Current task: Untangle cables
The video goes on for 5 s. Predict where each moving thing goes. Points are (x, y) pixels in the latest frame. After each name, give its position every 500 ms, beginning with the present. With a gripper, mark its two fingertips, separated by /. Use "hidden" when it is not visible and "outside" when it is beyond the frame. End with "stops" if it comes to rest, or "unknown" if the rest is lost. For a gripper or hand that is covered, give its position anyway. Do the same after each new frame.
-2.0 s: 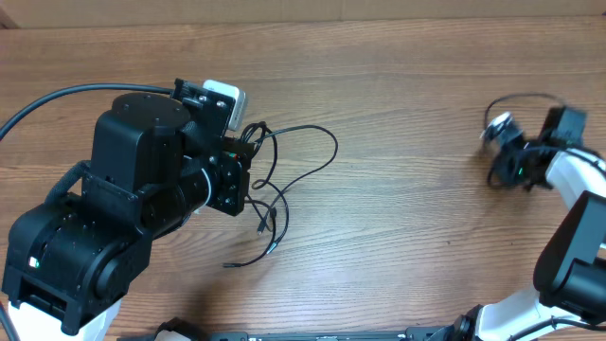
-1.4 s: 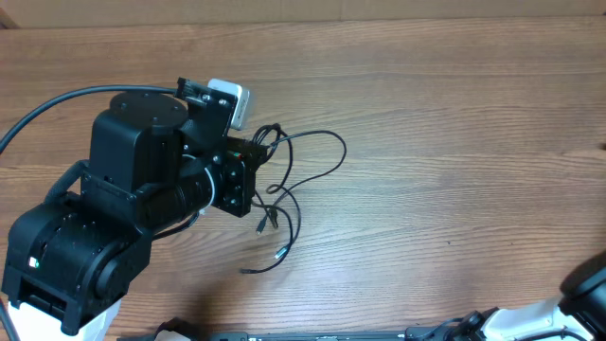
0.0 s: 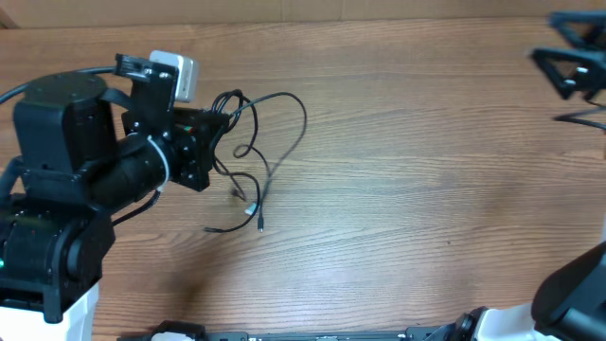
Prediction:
black cable with silver plug: (241, 156) (248, 168) (255, 180) (258, 170) (261, 150) (265, 151) (270, 158) (271, 164) (271, 170) (275, 174) (266, 170)
thin black cable with black plugs: (267, 147) (272, 166) (277, 185) (283, 181) (288, 156) (324, 124) (417, 68) (505, 105) (591, 166) (574, 174) (571, 176)
robot's left gripper: (226, 120)/(226, 120) (255, 150)/(256, 150) (251, 158)/(252, 159) (231, 117)/(231, 118) (241, 99)/(241, 99) (242, 107)/(243, 107) (243, 112)/(244, 112) (243, 121)/(244, 121) (248, 125)/(248, 125) (254, 129)/(255, 129) (249, 127)/(250, 127)
robot's right gripper: (522, 50)/(535, 16) (405, 72)/(401, 42) (332, 115)/(321, 89) (315, 133)/(301, 104) (306, 135)/(294, 114) (313, 99)/(313, 99) (498, 22)/(498, 22) outside outside outside outside

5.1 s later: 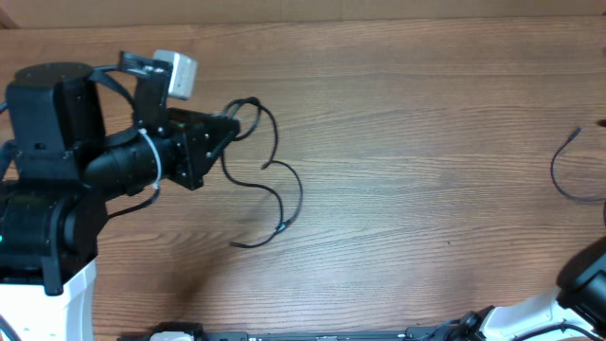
black cable with silver plug: (262, 169) (244, 186) (275, 187) (262, 184) (253, 183) (245, 193) (267, 227) (293, 249) (298, 242) (302, 239) (300, 244)
robot's left gripper: (235, 125)/(236, 125) (237, 144)/(237, 144) (250, 153)/(250, 154) (248, 142)/(249, 142) (241, 136)/(242, 136) (227, 155)/(229, 156) (271, 203)/(274, 206) (298, 216)/(302, 219) (307, 208)/(310, 211) stops
robot's right gripper: outside (455, 62)/(456, 20) (409, 80)/(403, 34) (468, 11)/(469, 9) (445, 41)/(489, 45) (385, 93)/(439, 65) (367, 168)/(399, 130) (359, 186)/(374, 160) (325, 199)/(330, 175) (321, 193)/(326, 167) (325, 207)/(330, 184)

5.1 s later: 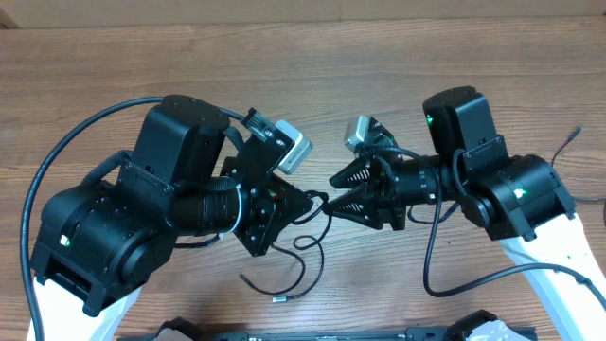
black cable with silver plug: (299, 244) (304, 248) (298, 241) (292, 234) (291, 229) (295, 227) (294, 227) (295, 224) (294, 220) (304, 203) (302, 209)
robot's left gripper: (308, 203)/(311, 205) (308, 198)/(310, 200) (301, 192)/(303, 194) (300, 196)/(302, 198) (303, 193)/(305, 194) (309, 188)/(311, 189) (309, 187)/(311, 188) (312, 181)/(314, 182) (310, 180)/(312, 182) (296, 192)/(299, 194) (289, 188)/(296, 192)
robot's right gripper: (326, 209)/(331, 187) (323, 222)/(328, 189) (322, 220)/(331, 184) (316, 187)/(322, 160) (314, 193)/(320, 158) (317, 178)/(317, 178) (317, 183)/(325, 157) (319, 171)/(319, 170) (321, 165)/(321, 165) (336, 145)/(336, 145) (326, 160)/(326, 160)

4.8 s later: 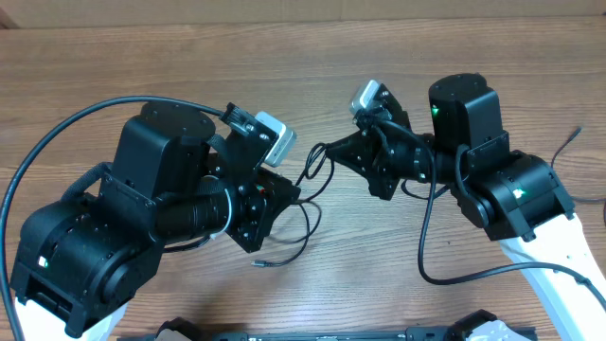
black cable with silver plug: (303, 203) (301, 218) (293, 224) (288, 225) (285, 223) (271, 245) (249, 266) (238, 260) (237, 258) (237, 258) (235, 264)
robot's left gripper: (292, 189)/(298, 193) (288, 187)/(296, 192) (289, 184)/(297, 189) (290, 182)/(298, 188) (267, 180)/(278, 185) (273, 171)/(282, 174) (274, 168)/(284, 172) (247, 171)/(260, 175) (212, 183)/(234, 188) (219, 195)/(240, 201) (199, 213)/(219, 219)
robot's right gripper: (331, 152)/(331, 152) (324, 171)/(324, 171) (312, 178)/(312, 178) (299, 181)/(299, 181) (299, 180)/(299, 180) (299, 180)/(299, 180) (310, 191)/(323, 167) (299, 201)/(312, 179) (268, 253)/(274, 225) (225, 236)/(242, 195) (206, 245)/(229, 212)

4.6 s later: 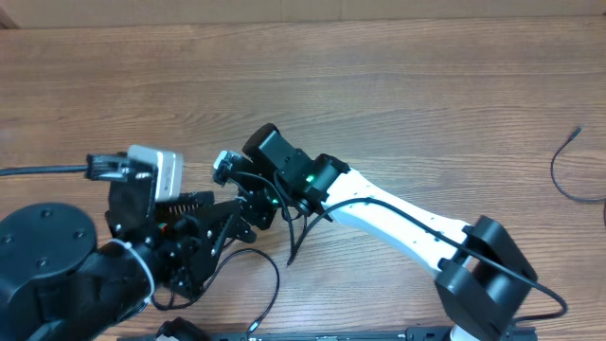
black cable with silver plug: (237, 258) (234, 265) (233, 270) (234, 267) (236, 259) (244, 245) (267, 198) (289, 174) (292, 163) (292, 165) (295, 177)
robot's left gripper: (216, 198)/(237, 205) (185, 216)/(207, 223) (163, 218)/(199, 233) (180, 216)/(212, 233) (188, 194)/(222, 214) (251, 163)/(283, 180) (256, 169)/(288, 188) (211, 184)/(244, 188) (191, 158)/(228, 153) (212, 162)/(248, 156) (223, 165)/(256, 157)
robot's right gripper: (221, 231)/(241, 193) (201, 250)/(222, 217) (205, 282)/(213, 246) (217, 226)/(217, 226) (242, 231)/(248, 205) (223, 244)/(223, 230) (252, 190)/(252, 190) (301, 139)/(301, 139) (301, 131)/(301, 131) (317, 126)/(317, 126) (333, 127)/(333, 127)

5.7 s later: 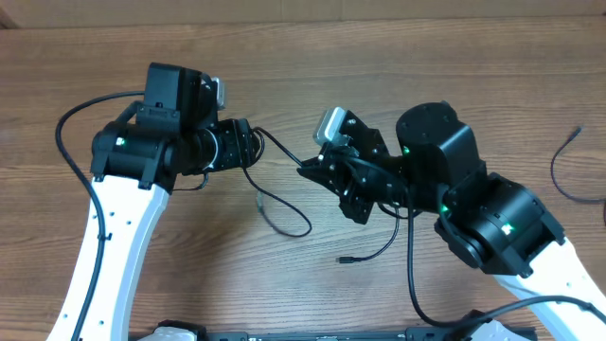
black cable with silver plug: (299, 194) (288, 191) (276, 188) (288, 203) (311, 206) (311, 208) (311, 210) (315, 209) (315, 196) (317, 191) (313, 174)
robot's left gripper: (227, 150)/(257, 144) (243, 157)/(244, 157) (243, 158)/(243, 158) (260, 161)/(260, 161) (285, 159)/(285, 159) (286, 160)/(287, 160) (286, 163)/(287, 163) (296, 161)/(296, 161) (298, 153)/(299, 153) (297, 153)/(299, 154) (293, 157)/(299, 158)
robot's right gripper: (304, 169)/(304, 169) (315, 171)/(315, 171) (320, 173)/(320, 173) (308, 190)/(320, 167) (297, 194)/(313, 163) (287, 182)/(304, 148) (289, 159)/(310, 126) (292, 156)/(315, 125) (302, 151)/(309, 141) (306, 143)/(306, 143) (311, 126)/(311, 126)

